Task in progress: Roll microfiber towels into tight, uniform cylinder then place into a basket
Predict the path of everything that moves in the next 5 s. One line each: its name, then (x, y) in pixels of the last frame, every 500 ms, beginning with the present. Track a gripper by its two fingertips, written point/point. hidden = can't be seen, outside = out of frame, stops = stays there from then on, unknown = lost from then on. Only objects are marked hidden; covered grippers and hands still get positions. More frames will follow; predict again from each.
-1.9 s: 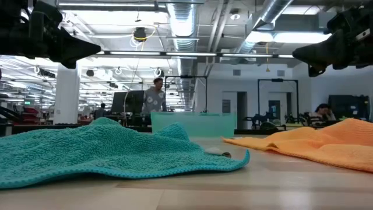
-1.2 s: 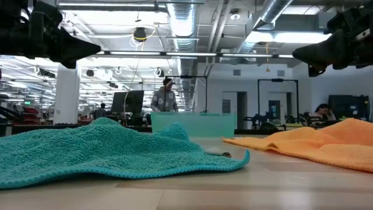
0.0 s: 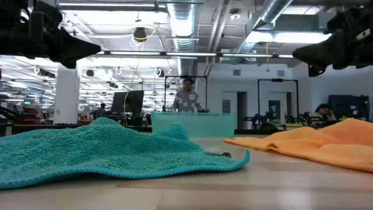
robot's left gripper: (100, 49)/(100, 49) (100, 49)/(100, 49) (100, 49)/(100, 49) (100, 49)/(100, 49) (101, 52)/(98, 45) (98, 11)/(93, 2) outside outside outside outside outside

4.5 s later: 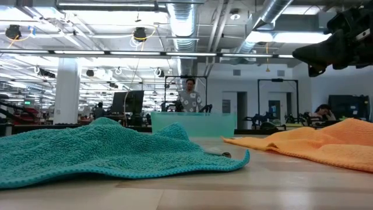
teal microfiber towel: (108, 154) (108, 154) (108, 154) (108, 153) (110, 153) (112, 153) (115, 151) (112, 150) stops
robot's right gripper: (293, 53)/(289, 56) (293, 53)/(289, 56) (293, 53)/(289, 56) (293, 53)/(289, 56) (293, 53)/(289, 56) (293, 53)/(289, 56) (293, 53)/(289, 56) (298, 20)/(294, 25) outside outside outside/(290, 1)

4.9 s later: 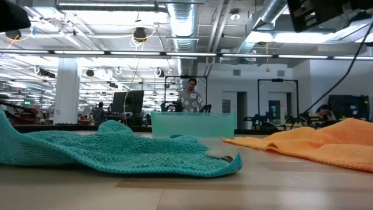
teal microfiber towel: (110, 151) (110, 151) (109, 152) (109, 152) (108, 151) (112, 105) (123, 68) (141, 62) (159, 55) (163, 61) (160, 66)
robot's right gripper: outside outside/(250, 19) (250, 108)/(206, 104) (229, 181)/(201, 161) (220, 176)/(217, 174) (220, 43)/(220, 44) outside outside outside outside outside

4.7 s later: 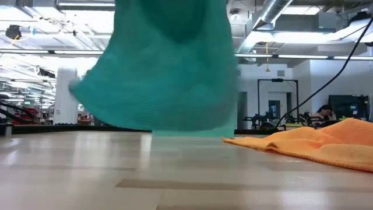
teal microfiber towel: (163, 64) (158, 68) (153, 71) (144, 88) (126, 99) (108, 122) (112, 126) (117, 127) (119, 129) (121, 133) (122, 136)
robot's left gripper: outside (135, 1)/(135, 1) (108, 20)/(108, 20) (102, 28)/(102, 28) (70, 51)/(70, 51) (32, 93)/(32, 93) (72, 91)/(72, 91) (94, 93)/(94, 93) (92, 96)/(92, 96) (94, 94)/(93, 99) (92, 99)/(90, 104)
robot's right gripper: outside outside (203, 1)/(203, 1) (188, 23)/(188, 23) (189, 39)/(189, 39) (194, 94)/(194, 94) (192, 102)/(192, 102) (199, 117)/(199, 117) (199, 119)/(199, 119) (199, 120)/(199, 120) (196, 122)/(200, 121)

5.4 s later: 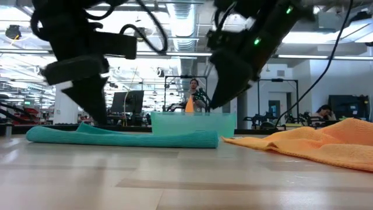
teal microfiber towel: (122, 138) (123, 138) (124, 138) (136, 139) (149, 140) (158, 140) (153, 141) (152, 141) (155, 141) (154, 139) (152, 138)
robot's left gripper: (109, 121)/(108, 124) (169, 109)/(171, 108) (152, 140)/(154, 141) (154, 145)/(154, 146) (156, 130)/(156, 130) (149, 125)/(149, 126) (153, 132)/(152, 133) (145, 114)/(142, 119) (125, 134)/(124, 139) (131, 132)/(130, 136) (152, 98)/(152, 100)
robot's right gripper: (209, 107)/(216, 105) (235, 107)/(236, 103) (249, 110)/(249, 108) (256, 109)/(256, 108) (259, 107)/(260, 107) (255, 108)/(256, 108) (252, 109)/(252, 109) stops

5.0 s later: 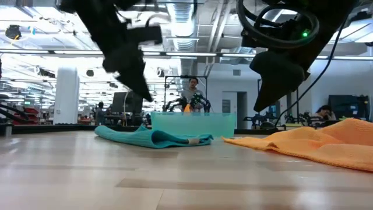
teal microfiber towel: (152, 138) (152, 138) (152, 138) (142, 143) (127, 143) (112, 143) (96, 143) stops
robot's left gripper: (152, 98)/(152, 100) (175, 106)/(177, 108) (162, 142)/(164, 146) (127, 154)/(122, 161) (74, 127)/(62, 132) (58, 72)/(46, 72) (47, 39)/(31, 38) (30, 36)/(5, 28) (26, 78)/outside (41, 95)/outside (47, 133)/(8, 147)
robot's right gripper: (252, 110)/(253, 110) (250, 109)/(250, 109) (249, 109)/(250, 109) (244, 108)/(244, 108) (208, 85)/(209, 85) (182, 58)/(182, 59) (178, 37)/(177, 44) outside/(173, 11) (175, 5)/(168, 16) (135, 82)/(133, 78) (138, 153)/(136, 137)

